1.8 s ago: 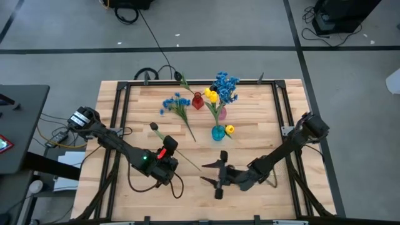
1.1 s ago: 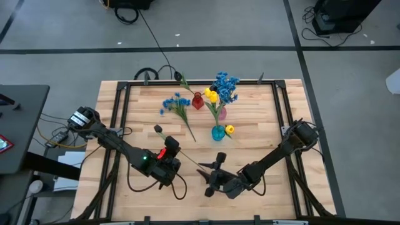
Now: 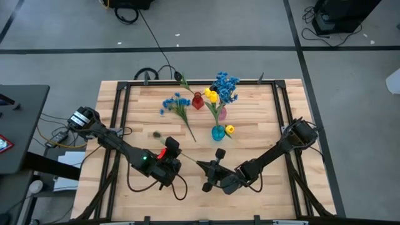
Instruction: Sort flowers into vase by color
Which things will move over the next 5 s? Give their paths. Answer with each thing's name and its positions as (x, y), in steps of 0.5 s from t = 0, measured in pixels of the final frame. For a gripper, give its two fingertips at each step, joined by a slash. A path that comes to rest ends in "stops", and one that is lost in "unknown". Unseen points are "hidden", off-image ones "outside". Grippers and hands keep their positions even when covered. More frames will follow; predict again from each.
black tulip: (176, 150) (176, 146) (177, 137) (178, 131) (178, 128) (179, 127) (177, 126) (177, 126) (175, 127) (178, 129) (182, 128)
robot's left gripper: (181, 149)/(181, 151) (182, 147)/(183, 154) (184, 166)/(185, 173) (178, 156)/(179, 160) (180, 141)/(182, 145) (182, 133)/(183, 136) (185, 132)/(185, 135) (185, 133)/(185, 134) (185, 133)/(185, 133) (187, 135)/(187, 135) (190, 135)/(190, 136)
robot's right gripper: (197, 161)/(197, 161) (197, 159)/(197, 159) (200, 153)/(200, 152) (200, 150)/(201, 150) (204, 147)/(204, 147) (202, 150)/(202, 150) (202, 150)/(202, 150) (202, 150)/(202, 150) (200, 153)/(202, 150) (204, 158)/(212, 148) (210, 164)/(218, 153)

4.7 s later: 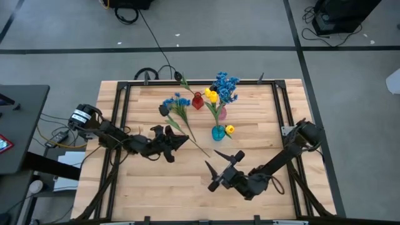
black tulip: (181, 130) (183, 126) (184, 122) (182, 116) (184, 117) (183, 110) (181, 102) (180, 98) (181, 96) (182, 95) (183, 93)
robot's left gripper: (189, 137)/(189, 137) (191, 134)/(191, 134) (193, 130)/(193, 130) (188, 121)/(188, 122) (188, 122)/(188, 122) (185, 113)/(185, 113) (184, 104)/(184, 104) (183, 99)/(183, 100) (186, 97)/(187, 97) stops
robot's right gripper: (205, 161)/(214, 151) (211, 163)/(219, 151) (207, 164)/(211, 151) (209, 157)/(212, 144) (210, 157)/(209, 145) (218, 148)/(217, 136) (218, 153)/(215, 141) (223, 151)/(221, 139) (233, 153)/(230, 140) (236, 156)/(231, 144) (249, 143)/(247, 132)

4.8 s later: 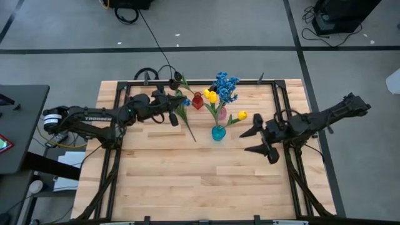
black tulip: (182, 94) (185, 90) (189, 85) (192, 83) (194, 87) (196, 91) (197, 93) stops
robot's left gripper: (186, 97)/(186, 97) (188, 90)/(189, 91) (192, 84)/(192, 84) (195, 89)/(196, 89) (197, 92)/(197, 92) (196, 92)/(198, 96) (192, 95)/(195, 100) (189, 122)/(190, 127) (181, 122)/(184, 126) (178, 122)/(181, 125) (178, 121)/(181, 124)
robot's right gripper: (244, 150)/(240, 138) (242, 141)/(243, 131) (235, 146)/(235, 136) (235, 146)/(235, 136) (235, 146)/(235, 136) (235, 146)/(235, 136) (234, 146)/(235, 136) (234, 146)/(235, 136) (235, 143)/(238, 134) (226, 139)/(230, 129) (218, 138)/(223, 125)

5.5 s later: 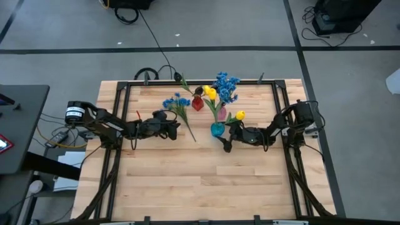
teal vase with yellow tulips: (217, 129) (221, 132) (224, 135) (230, 129) (238, 117) (244, 108) (244, 105) (245, 103) (244, 101) (242, 102) (240, 104)
robot's right gripper: (214, 135)/(219, 123) (214, 134)/(219, 124) (219, 137)/(223, 125) (228, 145)/(230, 132) (234, 126)/(242, 116) (238, 111)/(247, 103) (238, 109)/(247, 102) (239, 106)/(249, 99) (238, 104)/(248, 98) (239, 107)/(250, 99) (236, 111)/(246, 104)

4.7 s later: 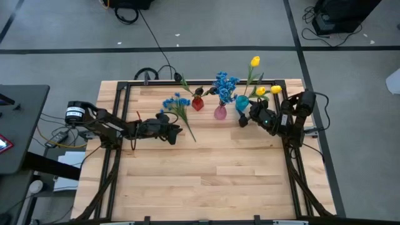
black tulip: (199, 95) (199, 95) (199, 95) (199, 95) (199, 95) (199, 96) (199, 99) (199, 103) stops
teal vase with yellow tulips: (242, 103) (238, 104) (236, 104) stops
pink vase with blue flowers: (221, 112) (221, 112) (221, 112) (220, 113) (219, 113) (218, 114) (216, 125) (217, 135) (219, 137) (221, 139) (224, 141)
robot's left gripper: (180, 127)/(183, 129) (180, 127)/(183, 129) (180, 127)/(183, 129) (180, 127)/(183, 130) (181, 127)/(183, 130) (181, 127)/(183, 130) (181, 128)/(183, 131) (184, 124)/(187, 125) (186, 126)/(189, 127) (184, 123)/(188, 123) (191, 127)/(194, 130)
robot's right gripper: (237, 109)/(247, 101) (235, 113)/(245, 106) (225, 124)/(231, 114) (215, 116)/(223, 106) (214, 114)/(221, 106) (214, 116)/(220, 109) (213, 131)/(217, 123) (214, 139)/(218, 130) (215, 138)/(219, 129) (220, 146)/(224, 136) (222, 144)/(226, 134)

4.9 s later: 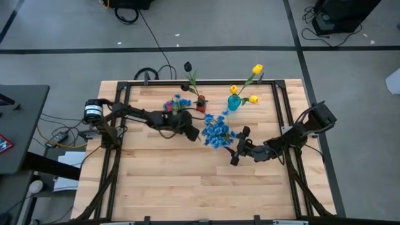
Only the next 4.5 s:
blue flower sprig: (180, 112) (180, 113) (177, 115) (174, 117) (171, 121) (168, 124) (168, 129) (169, 135) (171, 138) (171, 142)
robot's left gripper: (191, 128)/(195, 131) (189, 121)/(190, 126) (191, 120)/(189, 125) (187, 123)/(187, 124) (183, 126)/(183, 127) (179, 132)/(179, 132) (180, 134)/(180, 134) (181, 139)/(181, 140) (186, 147)/(186, 148) (184, 151)/(184, 152)
robot's right gripper: (221, 144)/(225, 135) (222, 144)/(226, 134) (222, 146)/(225, 136) (222, 146)/(225, 136) (222, 146)/(226, 137) (223, 150)/(227, 139) (224, 152)/(229, 138) (232, 153)/(235, 139) (232, 165)/(231, 151) (207, 177)/(211, 160)

